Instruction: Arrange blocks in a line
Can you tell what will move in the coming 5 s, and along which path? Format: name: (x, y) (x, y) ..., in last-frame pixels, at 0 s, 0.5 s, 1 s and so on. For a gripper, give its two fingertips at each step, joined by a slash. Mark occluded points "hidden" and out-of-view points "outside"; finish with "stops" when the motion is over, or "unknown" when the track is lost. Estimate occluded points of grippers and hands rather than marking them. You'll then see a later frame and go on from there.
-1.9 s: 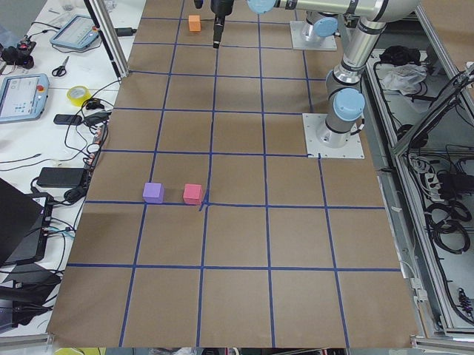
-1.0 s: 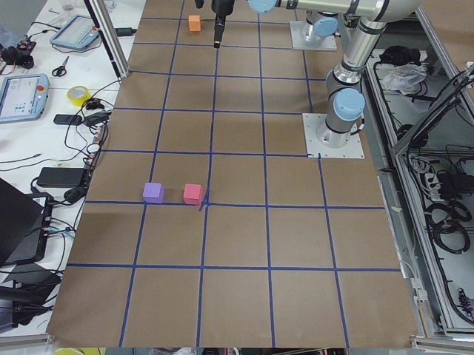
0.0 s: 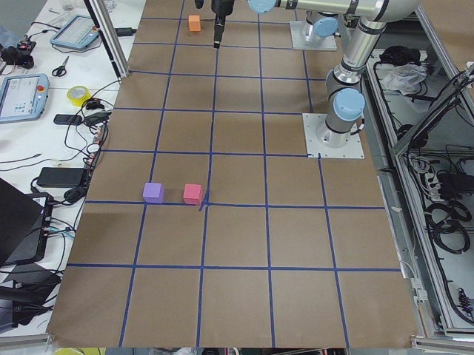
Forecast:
orange block: (194, 23) (194, 23) (194, 23) (194, 23) (194, 23) (194, 23) (193, 22) (193, 21) (191, 34) (190, 50) (191, 65)
robot's right gripper: outside outside outside outside (196, 17)/(193, 8) (192, 26)/(191, 18) (193, 30)/(192, 21) (192, 29)/(192, 23) (187, 34)/(187, 28) (186, 57)/(187, 51) (190, 77)/(191, 70)

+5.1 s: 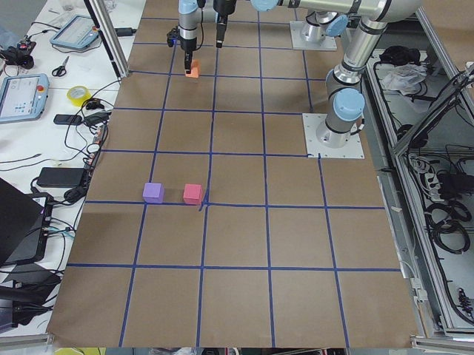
orange block: (192, 69) (192, 73) (193, 76) stops
robot's left gripper: (219, 48)/(220, 34) (219, 48)/(220, 34) (219, 48)/(220, 34) (217, 48)/(219, 34) (206, 52)/(208, 38) (194, 59)/(196, 45) (189, 64)/(190, 51) (187, 71)/(188, 57) (188, 77)/(190, 64) (192, 80)/(193, 68) (194, 84)/(195, 72)
robot's right gripper: (190, 79)/(192, 73) (189, 81)/(191, 72) (189, 63)/(192, 53) (199, 24)/(201, 14) outside outside outside stops

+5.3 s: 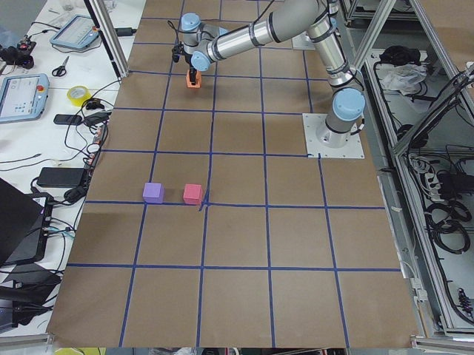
orange block: (193, 78) (190, 80) (186, 83) (179, 115) (171, 148) (166, 174) (166, 184) (167, 187) stops
robot's left gripper: (194, 85)/(196, 74) (193, 83)/(194, 76) (185, 90)/(184, 83) (171, 115)/(170, 107) (170, 153)/(169, 143) (166, 182)/(167, 171) (165, 194)/(166, 182) (168, 193)/(169, 181) stops

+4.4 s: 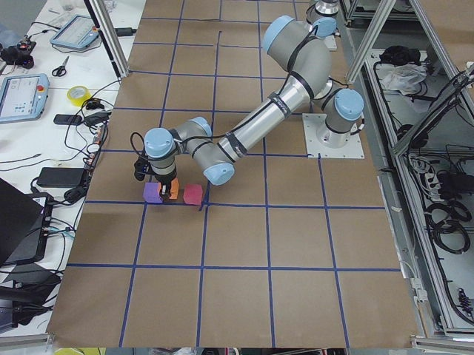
robot's left gripper: (169, 195)/(171, 183) (169, 195)/(171, 183) (172, 195)/(174, 183) (173, 197)/(175, 185) (174, 199)/(176, 188) (174, 200)/(176, 188) (175, 200)/(177, 189) (175, 203)/(178, 183) (169, 194)/(174, 175) (176, 156)/(182, 137) (199, 97)/(202, 79)

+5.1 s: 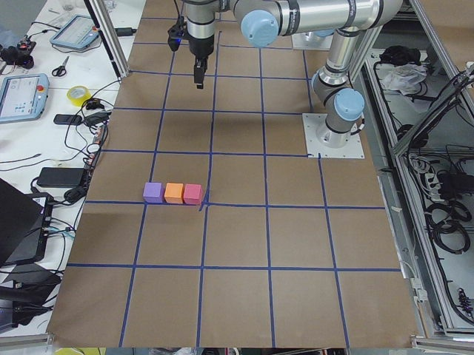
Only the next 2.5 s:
robot's left gripper: (201, 83)/(205, 66) (211, 54)/(213, 39) (216, 46)/(219, 33) (216, 49)/(218, 35) (218, 52)/(220, 36) (219, 52)/(221, 37)

